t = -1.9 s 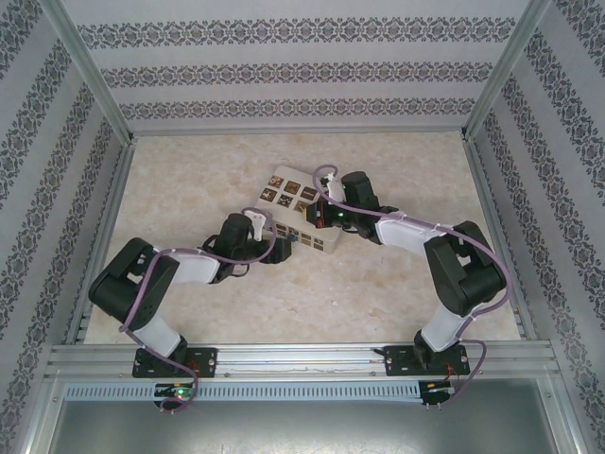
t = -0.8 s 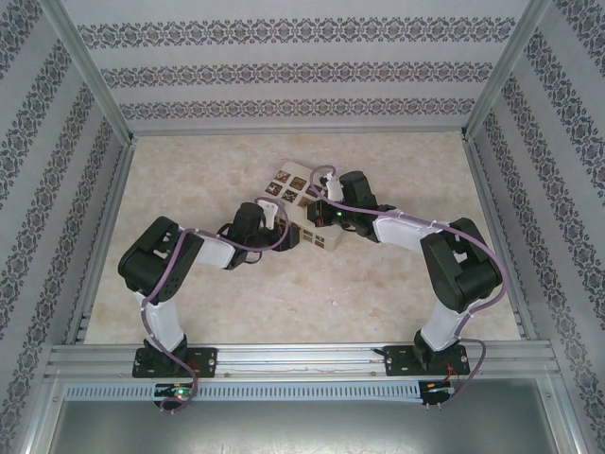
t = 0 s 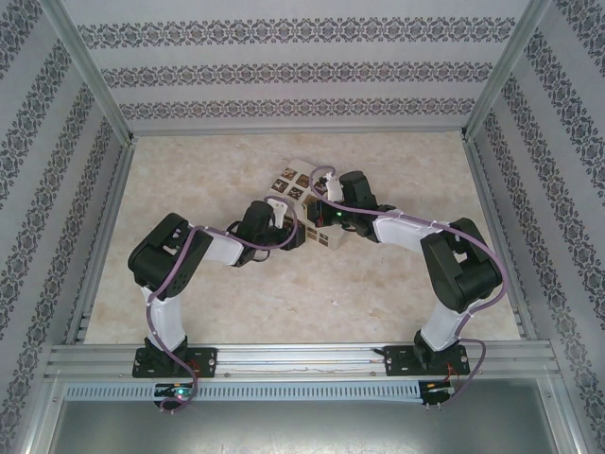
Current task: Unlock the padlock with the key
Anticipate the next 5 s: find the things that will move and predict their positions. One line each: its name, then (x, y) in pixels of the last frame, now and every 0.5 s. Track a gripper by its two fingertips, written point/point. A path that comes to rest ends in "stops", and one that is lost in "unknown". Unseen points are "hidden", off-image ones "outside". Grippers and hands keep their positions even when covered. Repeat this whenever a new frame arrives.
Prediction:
robot's right gripper: (306, 212)/(306, 212) (307, 212)/(307, 212) (314, 206)/(314, 206) (324, 252)/(324, 252) (320, 257)/(320, 257) (317, 244)/(317, 244) (315, 241)/(315, 241) (316, 240)/(316, 240) (316, 235)/(316, 235) (312, 234)/(312, 234) (311, 231)/(311, 231)

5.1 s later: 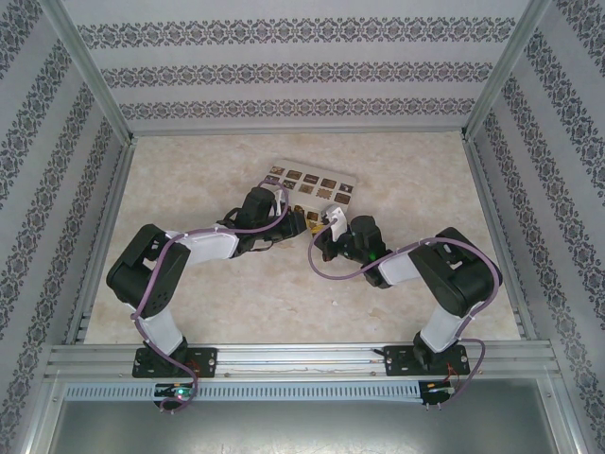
small blue padlock: (299, 212) (299, 211) (298, 208) (298, 208) (299, 207) (300, 207) (300, 205) (299, 209) hidden (299, 226) (299, 226)
robot's left gripper: (303, 227)/(307, 225) (303, 226)/(307, 225) (303, 224)/(306, 222) (303, 223)/(306, 222) (304, 223)/(308, 222) (305, 224)/(308, 222) (304, 223)/(307, 221) (303, 224)/(306, 223) (302, 232)/(305, 230) (297, 240)/(305, 237) (280, 236)/(288, 232)

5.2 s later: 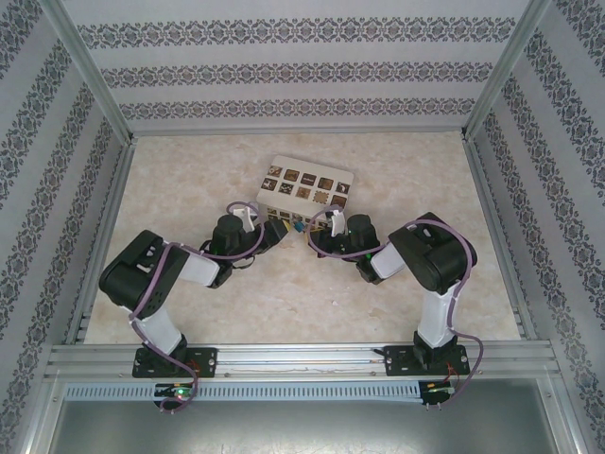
robot's left gripper: (281, 231)/(288, 226) (281, 234)/(286, 226) (285, 230)/(289, 223) (291, 228)/(294, 221) (292, 224)/(294, 219) (293, 221)/(293, 220) (291, 222)/(291, 221) stops
robot's right gripper: (306, 234)/(306, 234) (306, 233)/(306, 233) (303, 232)/(303, 232) (302, 232)/(302, 232) (300, 231)/(300, 231) (298, 230)/(302, 232) (302, 222)/(311, 224) (309, 226)/(322, 212) (314, 244)/(320, 223) (305, 244)/(307, 230) (302, 242)/(303, 231)

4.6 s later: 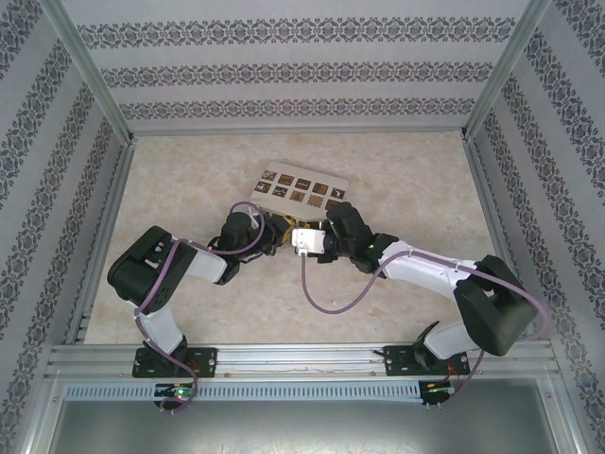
beige patterned box: (299, 198) (298, 198) (298, 198) (298, 198) (296, 197) (296, 197) (301, 199) (307, 200) stops
robot's left gripper: (292, 226)/(292, 224) (292, 226)/(293, 225) (292, 226)/(293, 225) (290, 227)/(291, 225) (286, 222)/(286, 221) (288, 223)/(289, 222) (298, 227)/(298, 225) (301, 228)/(302, 226) stops
robot's right gripper: (305, 243)/(306, 231) (302, 241)/(302, 231) (299, 236)/(299, 231) (298, 236)/(298, 235) (294, 229)/(294, 229) (293, 230)/(293, 225) (301, 243)/(304, 224) (319, 252)/(321, 230) (316, 250)/(317, 231) (310, 245)/(311, 234) (309, 241)/(310, 234)

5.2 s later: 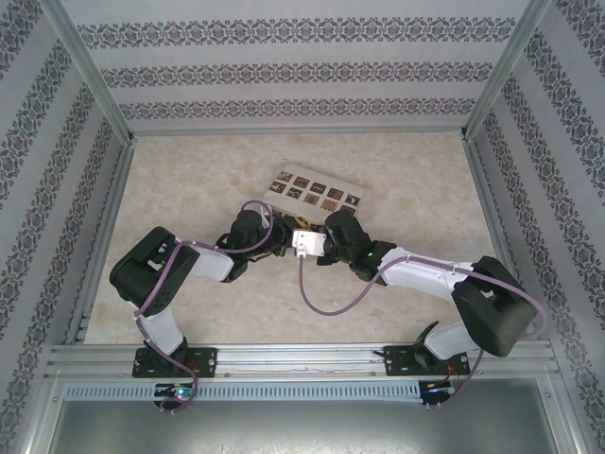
beige patterned box: (311, 202) (311, 201) (311, 200) (309, 202) (316, 205) (322, 206) (325, 204) stops
small blue padlock: hidden hidden hidden hidden hidden (322, 235) (329, 237) (335, 238) (329, 238) (324, 238) (323, 238)
small silver key: hidden hidden hidden hidden hidden (328, 242) (334, 245) (337, 248) (328, 246) (318, 245) (317, 245)
robot's left gripper: (303, 228)/(304, 226) (301, 226)/(302, 224) (299, 220)/(299, 219) (298, 234)/(299, 231) (285, 230)/(291, 222) (255, 201)/(268, 197) (250, 192)/(265, 189) (245, 194)/(265, 190) (232, 191)/(258, 185) (256, 193)/(277, 186) (278, 204)/(293, 198)
robot's right gripper: (308, 239)/(309, 234) (308, 234)/(308, 234) (304, 229)/(304, 229) (305, 241)/(305, 241) (313, 245)/(313, 245) (335, 241)/(335, 241) (343, 248)/(343, 248) (339, 249)/(340, 249) (343, 240)/(353, 246) (339, 237)/(355, 245) (341, 229)/(357, 237)

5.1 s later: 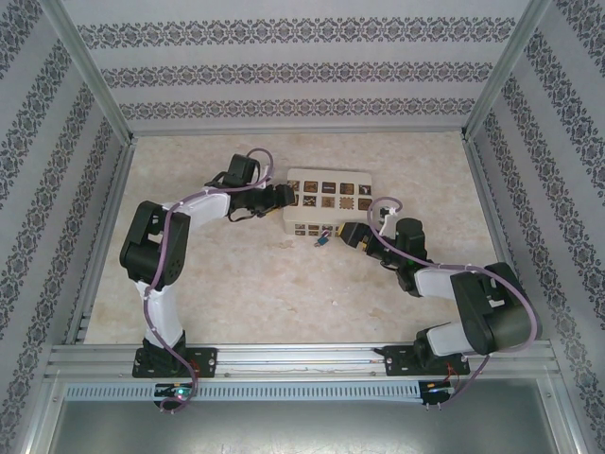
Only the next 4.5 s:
beige patterned box: (328, 203) (317, 202) (309, 202) stops
robot's left gripper: (279, 207)/(294, 201) (273, 223)/(287, 216) (269, 231)/(283, 223) (262, 202)/(275, 195) (292, 200)/(299, 196) (292, 209)/(300, 205) stops
robot's right gripper: (341, 227)/(357, 235) (337, 214)/(353, 220) (335, 204)/(350, 209) (348, 213)/(360, 218) (333, 227)/(344, 231) (329, 228)/(335, 230) (327, 225)/(331, 226) (325, 226)/(328, 228) (322, 226)/(325, 227) (320, 226)/(322, 227)

